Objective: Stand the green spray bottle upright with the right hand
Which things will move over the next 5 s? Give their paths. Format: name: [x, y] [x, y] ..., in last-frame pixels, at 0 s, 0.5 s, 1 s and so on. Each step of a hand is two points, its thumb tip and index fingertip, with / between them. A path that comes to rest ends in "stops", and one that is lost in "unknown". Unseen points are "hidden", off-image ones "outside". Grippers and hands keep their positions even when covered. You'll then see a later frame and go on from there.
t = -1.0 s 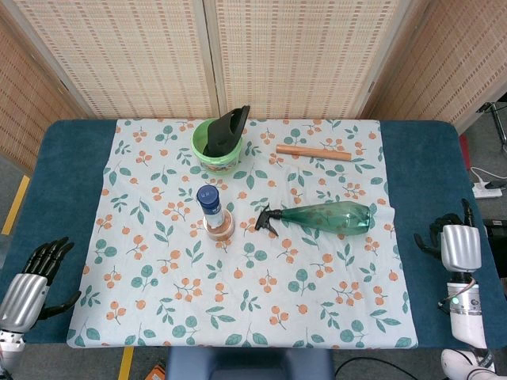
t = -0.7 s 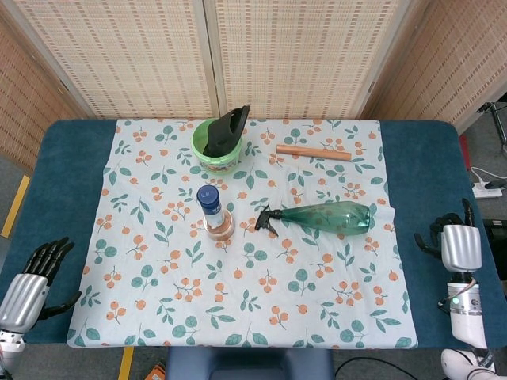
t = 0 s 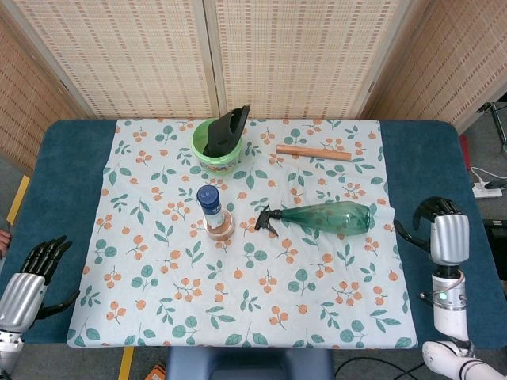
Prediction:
green spray bottle: [322, 218] [322, 218] [322, 218] [320, 215] [320, 215] [319, 215] [319, 215] [321, 219] [313, 212] [303, 207] [319, 216]
left robot hand: [79, 291]/[72, 241] [74, 289]/[66, 240] [71, 289]/[62, 240] [70, 289]/[60, 239] [69, 289]/[59, 239] [70, 291]/[61, 240] [67, 289]/[57, 238] [67, 289]/[57, 238] [67, 290]/[58, 239] [71, 291]/[62, 240] [74, 291]/[67, 240]
right robot hand: [394, 221]/[416, 227] [322, 214]/[330, 199] [321, 222]/[311, 186] [311, 226]/[300, 186] [300, 227]/[290, 188] [296, 223]/[288, 184] [291, 221]/[285, 193] [289, 221]/[286, 197] [280, 212]/[283, 194] [278, 205]/[289, 189] [313, 198]/[324, 184]

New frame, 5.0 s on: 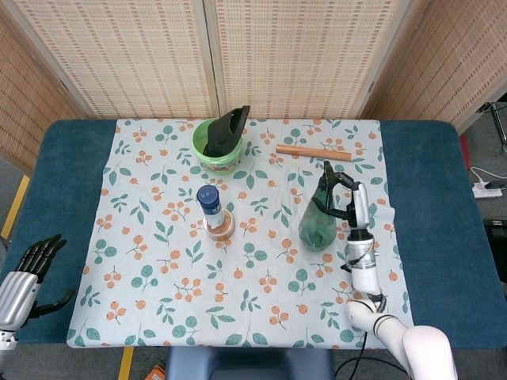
green spray bottle: [319, 216] [317, 228] [319, 235] [321, 241] [327, 242] [332, 241] stops
left robot hand: [74, 291]/[67, 240] [72, 289]/[61, 240] [75, 291]/[66, 241] [78, 293]/[68, 243] [80, 294]/[71, 244] [81, 294]/[71, 245] [80, 293]/[71, 244] [81, 293]/[72, 243] [83, 294]/[73, 244] [84, 294]/[76, 245] [85, 296]/[78, 246]
right robot hand: [313, 198]/[324, 184] [303, 215]/[315, 199] [304, 229]/[317, 210] [312, 240]/[322, 219] [319, 241]/[327, 217] [321, 247]/[324, 207] [323, 253]/[327, 200] [323, 258]/[326, 204] [328, 260]/[333, 205] [342, 266]/[347, 210] [374, 273]/[380, 216]

